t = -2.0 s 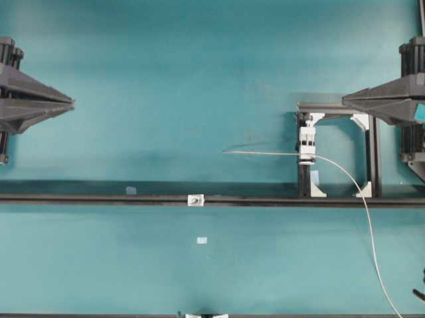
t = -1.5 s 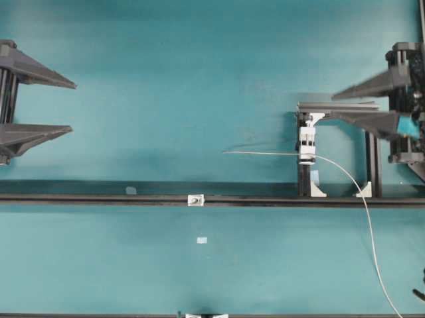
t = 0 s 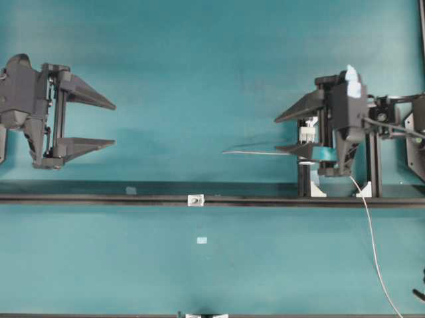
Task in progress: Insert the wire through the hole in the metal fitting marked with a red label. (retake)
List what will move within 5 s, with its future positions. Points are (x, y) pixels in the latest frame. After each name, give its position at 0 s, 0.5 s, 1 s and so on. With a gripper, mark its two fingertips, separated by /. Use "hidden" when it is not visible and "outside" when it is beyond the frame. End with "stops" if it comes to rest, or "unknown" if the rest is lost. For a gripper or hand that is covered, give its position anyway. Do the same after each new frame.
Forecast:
thin white wire: (351, 178) (351, 178) (351, 178) (351, 178) (351, 178) (351, 178) (351, 178) (351, 178) (347, 180) (343, 182) (341, 183)
robot's left gripper: (116, 110)/(114, 144) (122, 112)/(120, 146) (129, 115)/(128, 148) (130, 116)/(129, 149) (130, 116)/(129, 149) (131, 116)/(130, 149) (131, 115)/(130, 148) (131, 116)/(130, 149) (131, 115)/(130, 148) (131, 114)/(130, 147) (130, 110)/(129, 145)
robot's right gripper: (281, 153)/(282, 121) (272, 158)/(273, 128) (267, 160)/(269, 131) (260, 162)/(262, 134) (253, 162)/(255, 134) (251, 162)/(253, 135) (251, 158)/(253, 139) (252, 150)/(252, 149) (252, 147)/(252, 147) (263, 138)/(263, 137) (268, 135)/(268, 135)

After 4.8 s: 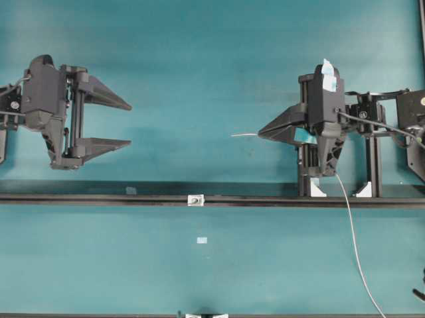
thin white wire: (341, 183) (341, 184) (338, 191) (333, 198) (329, 205) (326, 210) (322, 213) (319, 214) stops
robot's left gripper: (130, 111)/(129, 145) (132, 117)/(130, 152) (145, 138)/(140, 172) (158, 153)/(152, 187) (163, 160)/(156, 193) (168, 163)/(161, 195) (168, 165)/(162, 197) (172, 166)/(165, 198) stops
robot's right gripper: (267, 135)/(267, 135) (268, 137)/(268, 137) (266, 159)/(266, 158) (258, 174)/(258, 173) (257, 187)/(257, 186) (251, 199)/(251, 198) (250, 199)/(250, 199) (244, 202)/(244, 201) stops

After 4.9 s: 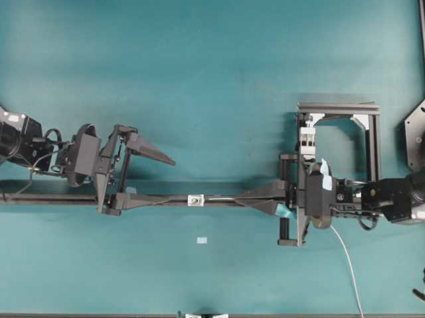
thin white wire: (317, 215) (314, 217) (306, 219) (295, 222) (291, 224) stops
robot's left gripper: (174, 166)/(168, 198) (174, 167)/(168, 199) (175, 167)/(169, 199) (177, 168)/(171, 200) (179, 169)/(173, 200) (180, 171)/(176, 200) (184, 176)/(181, 197) (185, 181)/(182, 202) (187, 188)/(183, 208) (185, 198)/(185, 198) (184, 198)/(184, 198)
robot's right gripper: (242, 203)/(242, 202) (238, 204)/(238, 203) (231, 203)/(231, 202) (219, 202)/(219, 202) (213, 203)/(213, 202) stops

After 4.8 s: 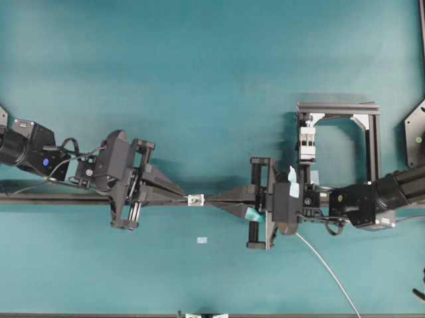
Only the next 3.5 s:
thin white wire: (288, 225) (288, 224) (273, 228) (260, 230) (253, 226) (249, 224) (249, 224) (250, 229)
robot's left gripper: (184, 198)/(184, 198) (184, 199)/(184, 199) (176, 198)/(176, 198) (139, 194)/(139, 194) (114, 190)/(114, 190) (106, 188)/(106, 188) (114, 182)/(109, 198) (119, 164)/(109, 201)
robot's right gripper: (213, 204)/(213, 203) (212, 208)/(213, 198) (215, 224)/(217, 190) (217, 223)/(219, 190) (217, 223)/(219, 190) (217, 223)/(219, 190) (217, 223)/(219, 190) (220, 220)/(222, 187)

